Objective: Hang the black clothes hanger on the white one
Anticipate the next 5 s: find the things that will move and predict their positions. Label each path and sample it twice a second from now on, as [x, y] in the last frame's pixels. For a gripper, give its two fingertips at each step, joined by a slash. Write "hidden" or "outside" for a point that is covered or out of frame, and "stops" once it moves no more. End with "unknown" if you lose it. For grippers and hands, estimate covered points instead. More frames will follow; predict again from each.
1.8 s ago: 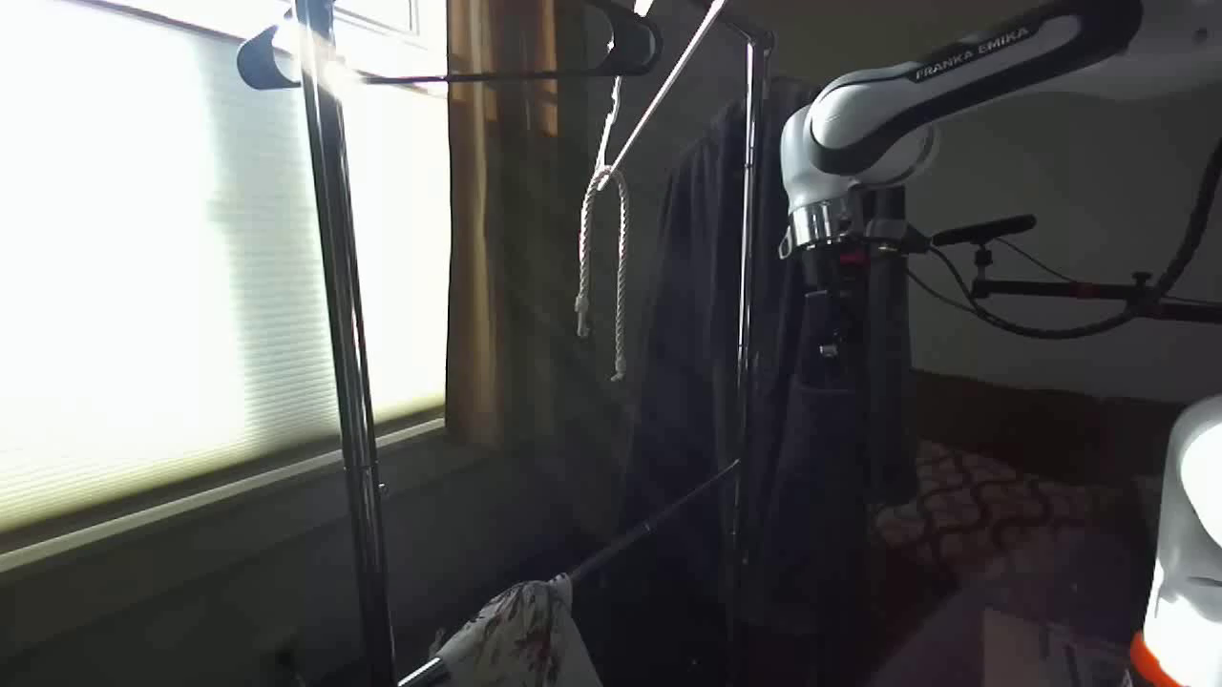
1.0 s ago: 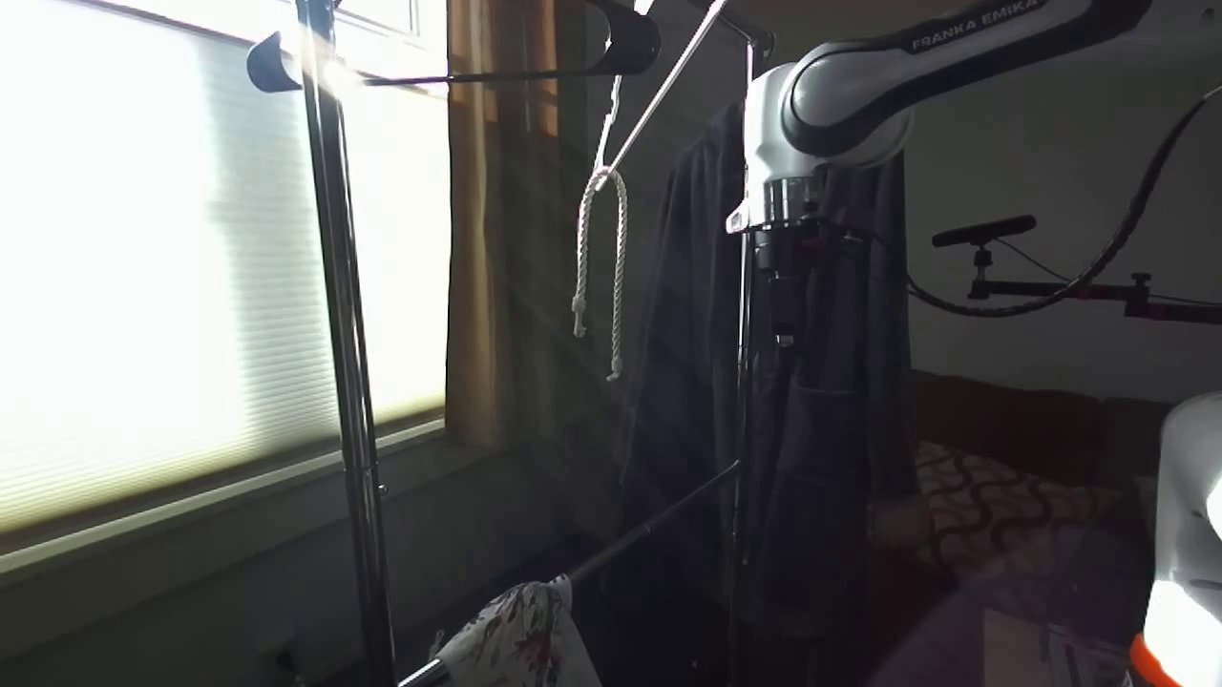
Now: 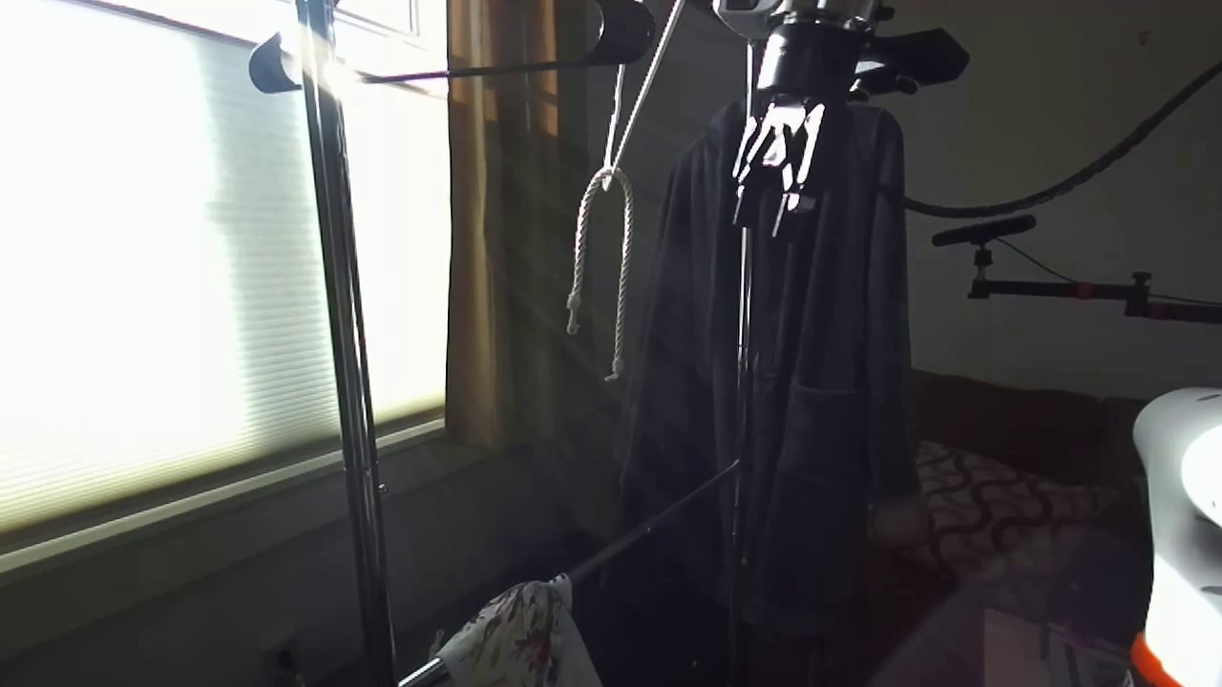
black clothes hanger: [454, 23] [456, 22] [456, 19] [463, 15] [454, 10] [426, 11] [425, 11] [438, 11] [450, 11] [461, 15] [464, 17]
gripper: [743, 228]/[781, 242] [705, 178]/[724, 177] [661, 66]/[662, 38] [638, 30]/outside [634, 16]/outside [624, 29]/outside [599, 1]/outside [588, 13]/outside outside outside [557, 37]/outside

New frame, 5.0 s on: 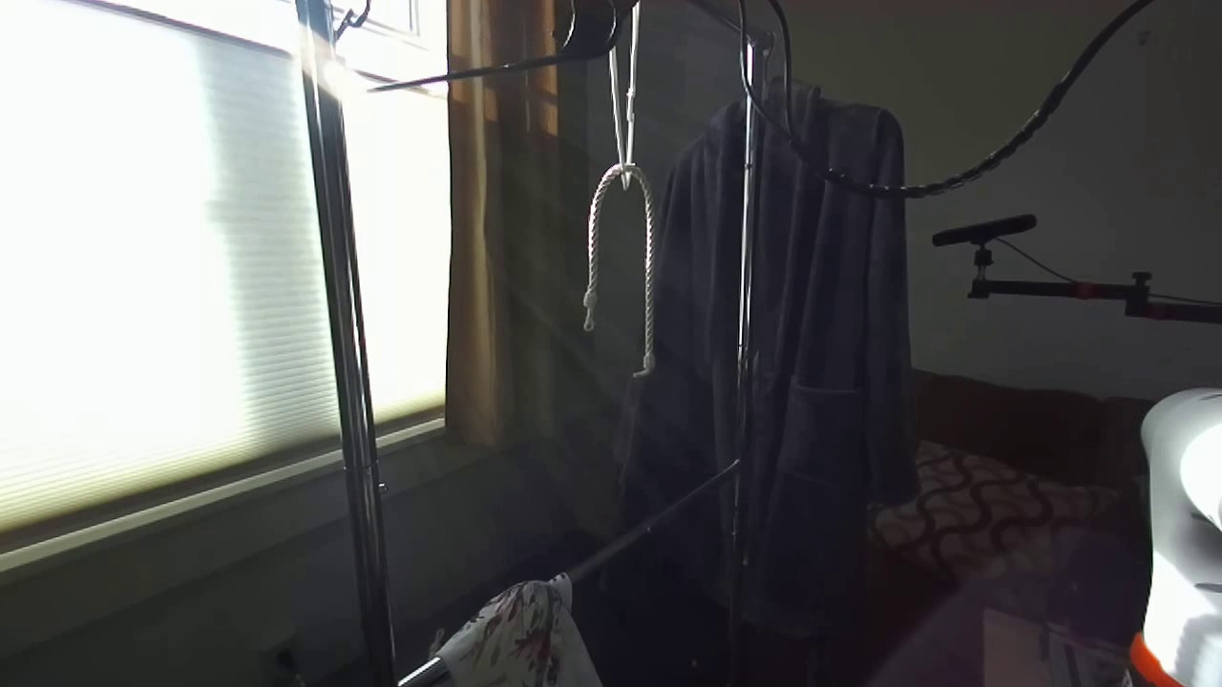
black clothes hanger: [464, 17] [453, 23] [450, 16] [447, 8] [459, 1] [512, 21] [567, 83] [610, 146] [652, 203] [710, 246] [839, 258]
white clothes hanger: [624, 48] [617, 48] [615, 48] [614, 48] [619, 49] [651, 55] [684, 63] [686, 70] [688, 75] [692, 76] [699, 73]
white braided rope: [619, 261] [599, 261] [598, 261] [598, 261] [606, 264] [624, 266] [617, 255] [612, 259] [601, 263] stops
gripper: [557, 37]/outside [555, 30]/outside [535, 9]/outside [535, 7]/[531, 3] outside outside [638, 111]/[633, 107] [695, 199]/[691, 197] [698, 224]/[693, 222] [767, 251]/[764, 248] [925, 255]/[922, 253]

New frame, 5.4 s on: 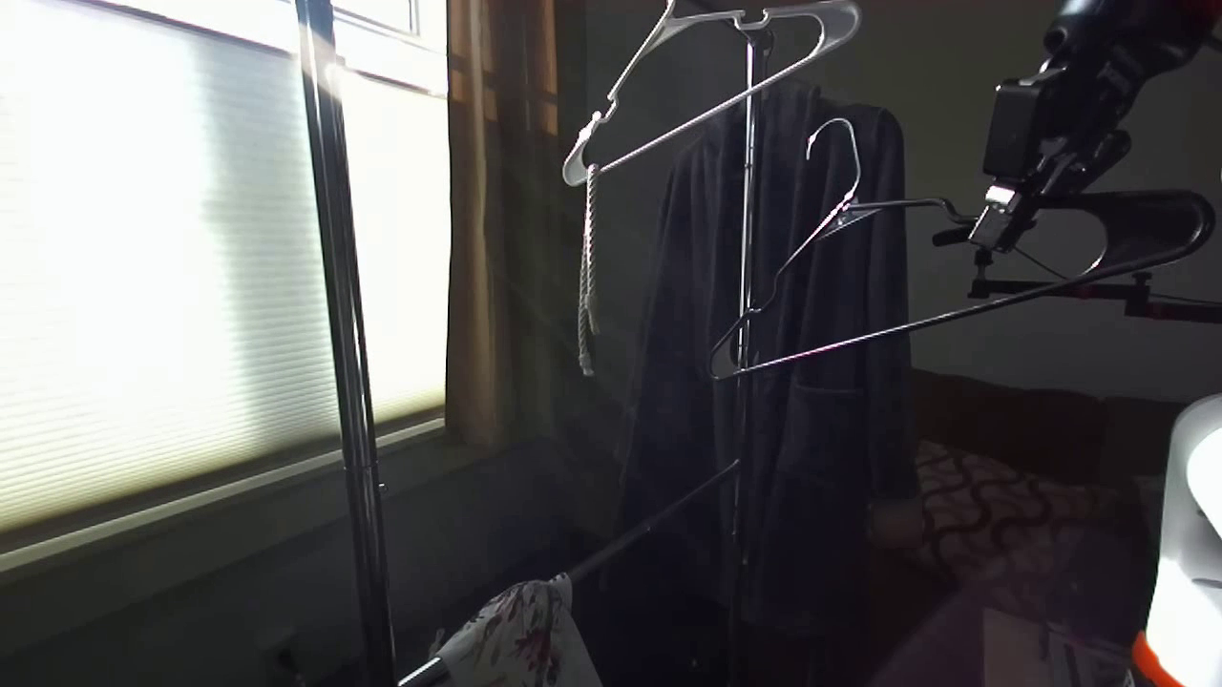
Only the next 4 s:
black clothes hanger: [939, 263] [894, 190] [829, 129] [756, 72] [718, 87] [712, 114] [712, 141] [723, 179] [694, 249]
white clothes hanger: [699, 67] [683, 58] [653, 47] [616, 35] [660, 48] [680, 54] [679, 55] [672, 58] [669, 92]
white braided rope: [590, 263] [621, 260] [606, 249] [567, 232] [627, 255] [639, 262] [632, 260] [641, 255] [622, 221]
gripper: [986, 251]/[980, 249] [947, 205]/[941, 205] [897, 116]/[893, 114] [823, 89]/[821, 85] [787, 114]/[787, 109] [801, 136]/[801, 130] [810, 158]/[811, 152] [810, 176]/[811, 167] [826, 158]/[821, 100]

